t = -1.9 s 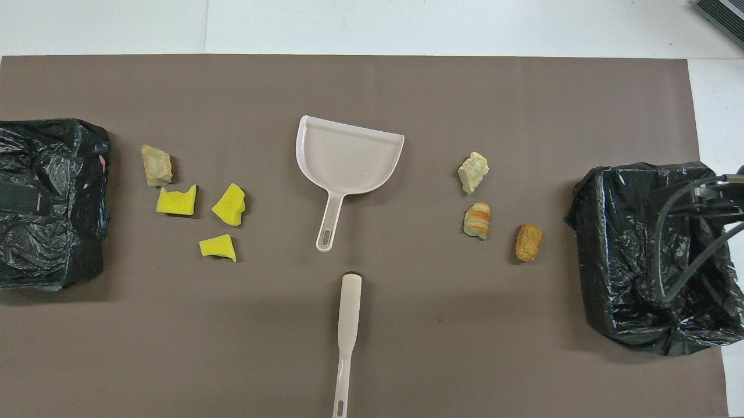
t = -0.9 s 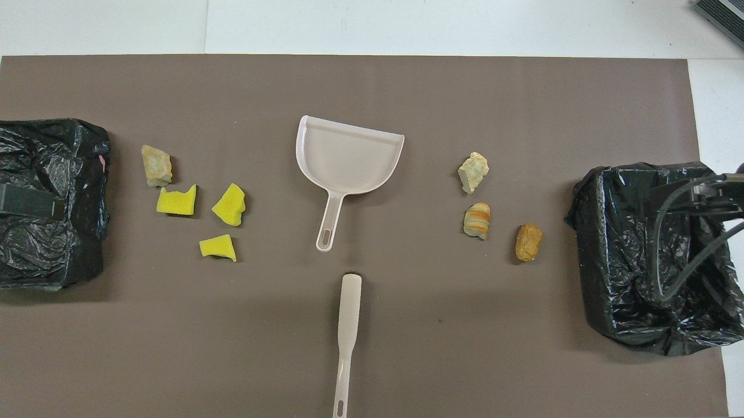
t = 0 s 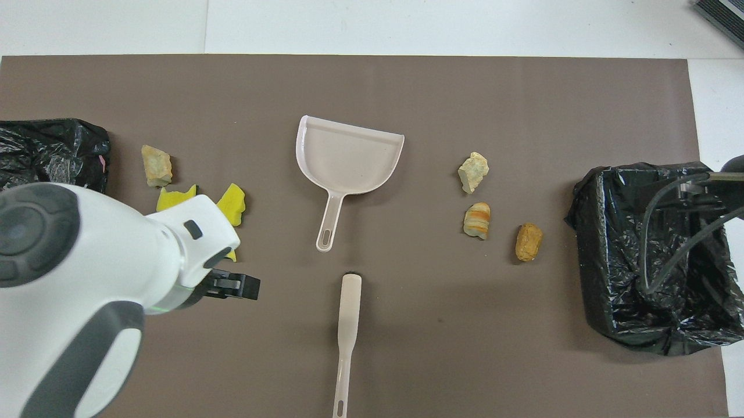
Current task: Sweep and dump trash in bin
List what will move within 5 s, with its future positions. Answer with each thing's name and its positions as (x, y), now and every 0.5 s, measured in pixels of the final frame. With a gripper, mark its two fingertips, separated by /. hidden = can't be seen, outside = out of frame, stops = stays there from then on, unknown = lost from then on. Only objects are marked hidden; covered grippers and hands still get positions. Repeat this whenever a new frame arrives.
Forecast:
beige hand brush: (346, 341) (346, 341) (346, 341) (346, 341) (346, 341) (340, 340) (233, 331) (193, 321) (107, 192) (118, 175) (124, 179)
robot's left gripper: (251, 291)/(193, 284) (325, 330)/(275, 321) (370, 361)/(326, 352) (371, 383)/(328, 372) (357, 376)/(338, 372) (333, 370)/(319, 368) (239, 371)/(223, 370) (128, 292)/(111, 293) (111, 218)/(95, 219) (123, 203)/(108, 203) (125, 208)/(110, 207)
robot's right gripper: (698, 209)/(636, 205) (662, 193)/(605, 190) (584, 179)/(533, 180) (584, 181)/(534, 181) (586, 181)/(536, 181) (587, 181)/(537, 181) (507, 188)/(457, 182) (407, 200)/(360, 188) (354, 206)/(310, 195) (353, 218)/(316, 210) (343, 220)/(327, 217)

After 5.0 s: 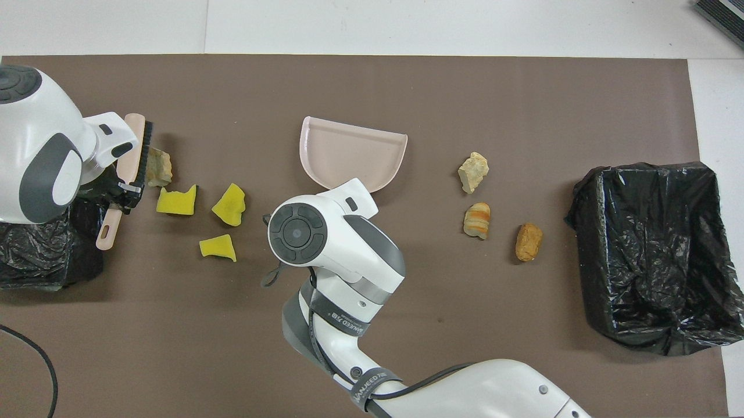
beige dustpan: (351, 163) (372, 142) (407, 133) (412, 176) (402, 202) (389, 209) (378, 214) stops
beige hand brush: (124, 179) (130, 189) (145, 211) (203, 239) (171, 247) (179, 254) (251, 262) (295, 264) (273, 240) (235, 202) (244, 213)
yellow sponge piece: (177, 201) (177, 201) (185, 207) (248, 200) (269, 197) (269, 197) (295, 192) (312, 185) stops
yellow sponge piece: (230, 206) (230, 206) (230, 206) (265, 224) (277, 230) (277, 230) (306, 235) (332, 237) (340, 237) (341, 237) (348, 241)
small yellow sponge piece: (217, 247) (217, 247) (217, 247) (240, 263) (248, 268) (248, 268) (274, 266) (314, 268) (302, 249) (267, 212) (274, 205)
tan bread chunk: (158, 166) (156, 168) (168, 182) (229, 213) (246, 222) (245, 222) (281, 224) (314, 224) (312, 224) (308, 226) (316, 228)
robot's left gripper: (124, 208)/(109, 207) (129, 218)/(115, 217) (158, 248)/(144, 247) (228, 276)/(215, 275) (158, 268)/(145, 272) (217, 286)/(204, 288) (264, 291)/(252, 291) (311, 292)/(298, 292) (289, 270)/(276, 272) (239, 218)/(227, 224) (276, 242)/(266, 248)
robot's right gripper: (342, 220)/(328, 217) (383, 196)/(367, 196) (459, 175)/(445, 183) (476, 185)/(470, 199) (470, 197)/(470, 212) (446, 197)/(447, 211) (439, 199)/(440, 214) stops

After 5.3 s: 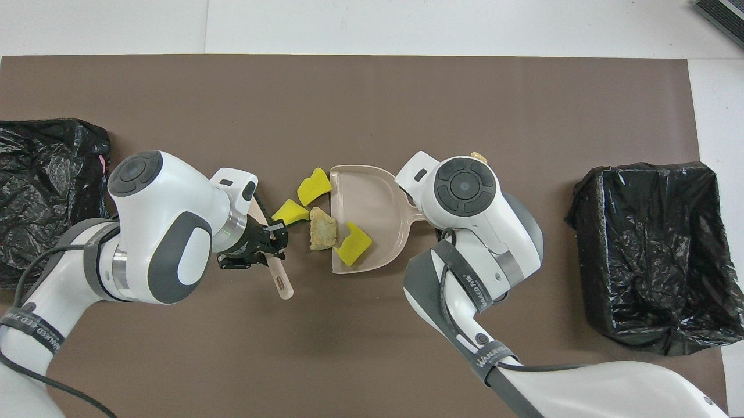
beige dustpan: (375, 217) (377, 218) (377, 218) (377, 218) (377, 219) (381, 221) (387, 226) (388, 228) (385, 224) (389, 217) (440, 196)
beige hand brush: (263, 235) (256, 260) (284, 252) (301, 241) (276, 223) (245, 217) (279, 236) (310, 252) (322, 255) (302, 250) (268, 234)
yellow sponge piece: (313, 186) (313, 186) (313, 186) (313, 186) (313, 186) (313, 186) (321, 189) (345, 200) (360, 198) (367, 186) (413, 162)
yellow sponge piece: (353, 244) (360, 247) (360, 247) (360, 247) (361, 248) (364, 252) (371, 257) (374, 260) (375, 258) (381, 249) (430, 228)
small yellow sponge piece: (291, 212) (283, 236) (303, 228) (320, 219) (319, 217) (319, 219) (326, 223) (341, 232) (355, 229) (362, 218) (409, 196)
tan bread chunk: (322, 229) (320, 229) (329, 223) (341, 213) (341, 213) (344, 215) (353, 221) (366, 226) (378, 225) (384, 216) (433, 194)
robot's left gripper: (274, 275)/(262, 280) (267, 287)/(255, 291) (306, 277)/(295, 281) (323, 268)/(311, 273) (299, 250)/(285, 255) (244, 247)/(231, 246) (279, 270)/(267, 267) (310, 281)/(298, 279) (335, 287)/(322, 285) (307, 283)/(294, 282) (263, 254)/(249, 255)
robot's right gripper: (437, 205)/(439, 219) (438, 206)/(439, 220) (439, 206)/(439, 220) (439, 207)/(440, 221) (439, 207)/(440, 221) (443, 211)/(443, 225) (452, 218)/(453, 232) (454, 219)/(455, 233) (445, 221)/(445, 235) (454, 213)/(453, 227) (489, 185)/(489, 200)

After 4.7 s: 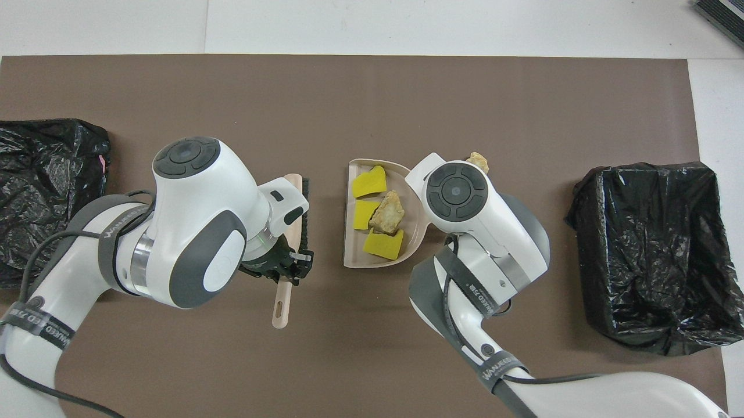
beige dustpan: (393, 215) (469, 184) (574, 176) (677, 196) (729, 228) (741, 247) (738, 248) (667, 223) (547, 188) (448, 162) (385, 148)
beige hand brush: (291, 247) (254, 226) (280, 257) (325, 303) (335, 320) (336, 327) stops
yellow sponge piece: (370, 181) (439, 151) (540, 143) (641, 165) (681, 192) (665, 214) (649, 231) stops
yellow sponge piece: (384, 245) (458, 218) (562, 211) (668, 231) (715, 257) (700, 272) (675, 276) stops
small yellow sponge piece: (365, 214) (436, 185) (537, 180) (639, 202) (678, 229) (655, 252) (628, 265) hidden (628, 265) stops
tan bread chunk: (387, 212) (461, 183) (566, 175) (671, 195) (712, 222) (680, 256) (632, 298) stops
robot's left gripper: (295, 278)/(281, 278) (240, 241)/(227, 243) (297, 288)/(283, 290) (338, 333)/(325, 335) (347, 349)/(334, 351) (346, 355)/(333, 356) (359, 342)/(322, 346) (303, 267)/(258, 278) (203, 218)/(157, 226) (140, 203)/(86, 204) (85, 227)/(17, 224)
robot's right gripper: (457, 208)/(457, 222) (523, 172)/(523, 188) (656, 153)/(656, 170) outside outside outside outside outside (628, 223)/(618, 237) (498, 225)/(483, 232) (393, 215)/(378, 216)

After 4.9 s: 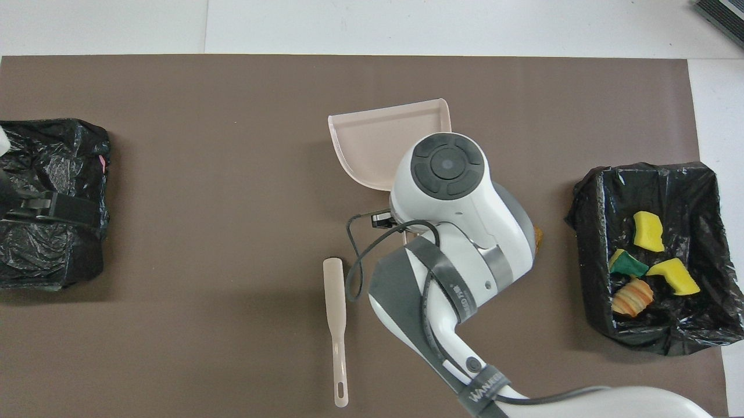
beige dustpan: (393, 150) (349, 138) (335, 139) stops
beige hand brush: (337, 327) (337, 327) (337, 327) (337, 327) (337, 327) (337, 327) (338, 327) (351, 324) (405, 308) (492, 287) (538, 278)
robot's left gripper: (90, 221)/(24, 218) (86, 238)/(18, 235) (91, 241)/(24, 238) (91, 220)/(24, 217) (87, 218)/(20, 215) (85, 217)/(18, 215) (85, 218)/(18, 216) (90, 216)/(22, 214) (179, 166)/(117, 172) (292, 164)/(240, 169) (334, 166)/(288, 167)
robot's right gripper: (412, 219)/(397, 221) (342, 201)/(328, 200) (353, 186)/(322, 185) (360, 204)/(313, 202) (358, 296)/(311, 295) (361, 350)/(319, 349) (356, 359)/(328, 359) (349, 357)/(337, 356) (406, 338)/(392, 334) (489, 307)/(476, 301) (540, 303)/(527, 298)

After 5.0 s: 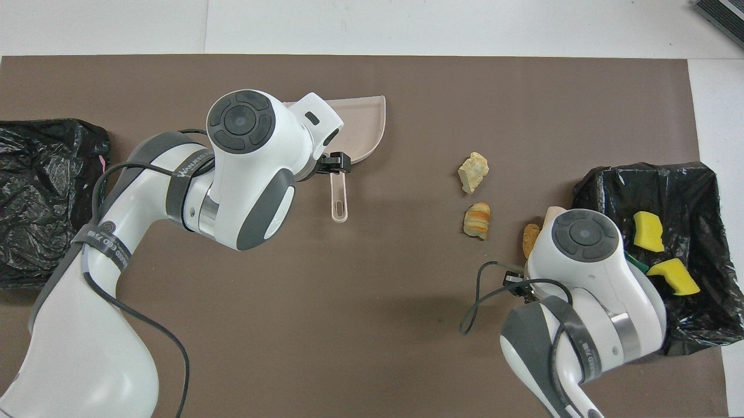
beige dustpan: (335, 139) (335, 139) (341, 140) (343, 138) (285, 142) (255, 187) (263, 208) (267, 207) (286, 210) (293, 214) (294, 215)
beige hand brush: (542, 278) (535, 272) (509, 262) (462, 247) (474, 237) (522, 226) (505, 222) (463, 235) (416, 243) (373, 245) (335, 245)
pale bread chunk: (473, 172) (473, 172) (473, 172) (471, 174) (469, 173) (468, 173) (460, 176) (426, 186) (391, 191) (357, 188) (328, 181)
striped croissant piece: (477, 221) (477, 221) (458, 214) (423, 205) (421, 204) (421, 204) (421, 204) (404, 214) (372, 218) (333, 210) (306, 196)
golden-brown nugget: (532, 242) (520, 240) (488, 228) (440, 215) (444, 214) (446, 214) (446, 214) (429, 217) (396, 223) (357, 221) (316, 219)
robot's left gripper: (335, 168)/(290, 167) (355, 187)/(312, 182) (345, 189)/(316, 184) (321, 186)/(307, 179) (232, 181)/(220, 169) (185, 210)/(179, 194) (198, 233)/(193, 217) (200, 232)/(194, 217) (220, 236)/(215, 221) (235, 243)/(230, 228) (235, 243)/(230, 228)
robot's right gripper: (542, 303)/(528, 299) (549, 307)/(536, 305) (512, 288)/(500, 287) (468, 276)/(456, 276) (481, 263)/(468, 263) (537, 248)/(524, 250) (516, 244)/(504, 247) (468, 261)/(457, 263) (422, 273)/(410, 272) (380, 274)/(368, 272) (329, 276)/(317, 272)

